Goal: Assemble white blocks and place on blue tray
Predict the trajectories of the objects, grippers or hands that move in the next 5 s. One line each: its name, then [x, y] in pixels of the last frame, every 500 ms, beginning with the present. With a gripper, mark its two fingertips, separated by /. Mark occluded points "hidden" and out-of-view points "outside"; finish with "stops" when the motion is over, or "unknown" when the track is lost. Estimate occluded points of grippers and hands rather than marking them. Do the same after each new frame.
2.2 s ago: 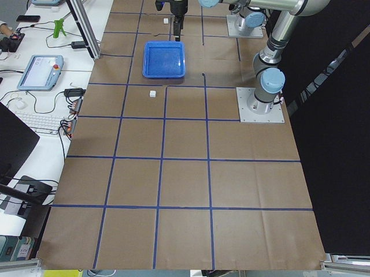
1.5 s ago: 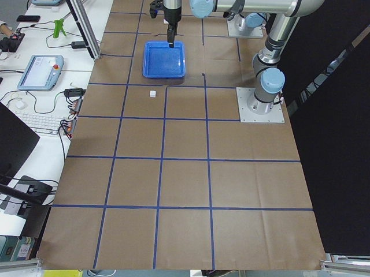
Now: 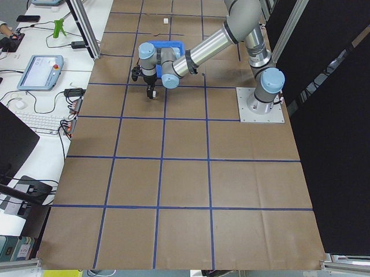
white block: [153, 93] [153, 83] [154, 72] [157, 66] [162, 63] [165, 61] stops
white block: [166, 21] [166, 21] [166, 21] hidden hidden hidden hidden hidden [160, 14] [160, 26] [161, 37]
robot's left gripper: [152, 98]/[154, 87] [152, 95]/[153, 91] [151, 80]/[154, 77] [156, 59]/[161, 58] [163, 60]/[168, 60] [163, 62]/[169, 62] [159, 56]/[172, 57] [167, 40]/[181, 39] [171, 30]/[186, 26] [168, 41]/[176, 32] [173, 37]/[174, 26]
robot's right gripper: outside outside [173, 13]/[161, 13] [173, 19]/[162, 19] [173, 20]/[162, 20] [171, 22]/[164, 22] [169, 21]/[165, 21] [167, 17]/[163, 16] [165, 16]/[160, 15] [165, 28]/[160, 27] [166, 43]/[161, 43]

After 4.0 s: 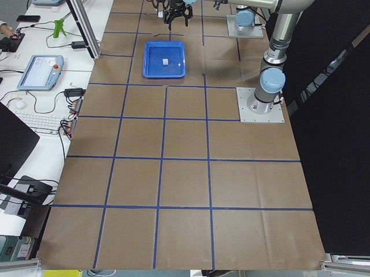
white block: [160, 14] [160, 27] [161, 37] [163, 46] [164, 54] [165, 57] stops
robot's left gripper: [171, 31]/[186, 27] [168, 41]/[176, 32] [173, 37]/[174, 26] [176, 36]/[176, 25] stops
robot's right gripper: [165, 16]/[160, 16] [165, 29]/[160, 28] [166, 44]/[161, 44] [166, 54]/[162, 53] [168, 58]/[164, 57] stops

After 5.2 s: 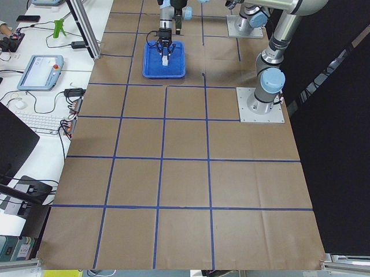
robot's right gripper: [169, 60]/[164, 59] [169, 60]/[164, 60] [169, 60]/[164, 60] [171, 60]/[163, 59] [171, 60]/[163, 59] [171, 60]/[163, 59] [172, 60]/[163, 59] [171, 53]/[159, 51] [170, 36]/[158, 34] [169, 16]/[158, 13] [171, 0]/outside

